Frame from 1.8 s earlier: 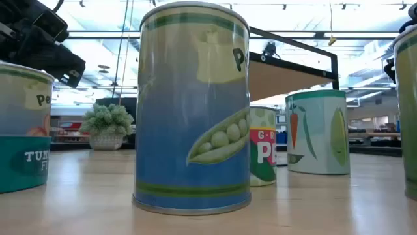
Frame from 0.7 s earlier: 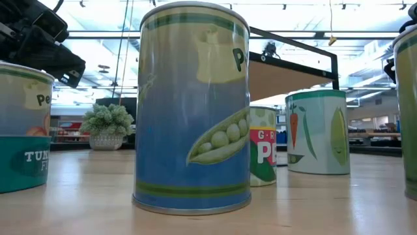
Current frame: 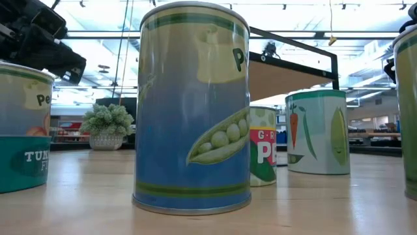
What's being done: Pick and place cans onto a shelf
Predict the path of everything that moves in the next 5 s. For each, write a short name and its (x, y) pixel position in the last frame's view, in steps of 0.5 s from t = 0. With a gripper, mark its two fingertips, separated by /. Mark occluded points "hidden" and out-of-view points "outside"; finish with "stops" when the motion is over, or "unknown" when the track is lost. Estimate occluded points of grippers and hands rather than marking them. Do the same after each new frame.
robot's left gripper: (84, 59)/(80, 56) (100, 23)/(97, 19) outside outside outside outside outside outside outside (125, 20)/(127, 7) (129, 13)/outside
robot's right gripper: outside outside outside/(407, 26) outside outside/(340, 10) (340, 15)/(348, 42) (340, 25)/(351, 50) (339, 5)/(348, 31) outside/(345, 13) outside/(343, 8) outside/(339, 6)

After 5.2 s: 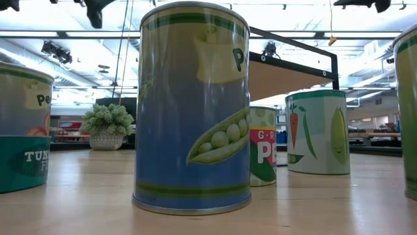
robot's right gripper: outside/(333, 1) outside outside outside outside outside outside outside outside outside outside/(259, 9)

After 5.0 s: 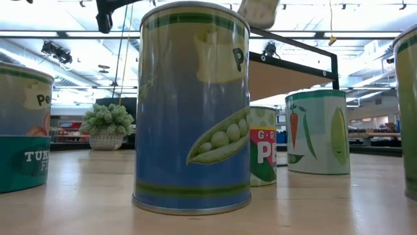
small pale green can: (259, 7) (251, 28) hidden hidden hidden (242, 61) stops
robot's left gripper: outside (143, 13)/outside (143, 17)/(145, 3) (144, 16)/(145, 1) (144, 14)/outside (144, 14)/outside (144, 14)/outside (144, 14)/outside stops
robot's right gripper: outside/(259, 9) (247, 39)/(243, 51) (249, 61)/(237, 69) (249, 69)/(236, 72) (248, 62)/(235, 67) (235, 58)/(228, 66) (225, 58)/(234, 68) (219, 56)/(239, 69) (221, 58)/(241, 71) (224, 60)/(245, 71) (235, 60)/(255, 72)

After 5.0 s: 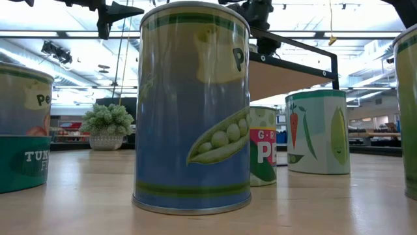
robot's right gripper: (235, 60)/(255, 72) (242, 61)/(252, 71) (253, 61)/(243, 69) (257, 63)/(241, 69) (257, 63)/(240, 69) (261, 62)/(239, 67) (260, 63)/(238, 67) (258, 64)/(238, 69) (254, 64)/(234, 69) (254, 67)/(234, 70) (254, 68)/(237, 70)

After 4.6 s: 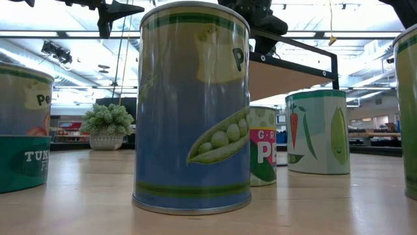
robot's right gripper: (254, 68)/(235, 70) (254, 66)/(238, 68) (268, 48)/(262, 59) (250, 40)/(255, 61) (235, 52)/(241, 67) (228, 65)/(236, 74) (231, 70)/(243, 74) (238, 70)/(251, 75) (222, 71)/(239, 74) (220, 81)/(237, 83) (217, 81)/(230, 83)

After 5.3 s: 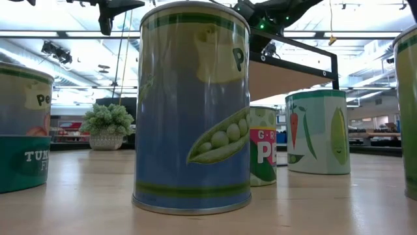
robot's left gripper: (145, 3)/outside (145, 4)/outside (145, 4)/outside (145, 4)/outside (145, 5)/outside (145, 2)/outside (144, 1)/outside outside outside outside (142, 4)/outside
robot's right gripper: (214, 87)/(226, 88) (216, 88)/(228, 89) (222, 87)/(232, 88) (234, 85)/(244, 87) (237, 79)/(246, 85) (227, 49)/(235, 64) (223, 0)/(229, 32) outside outside outside/(364, 6) outside/(384, 26)

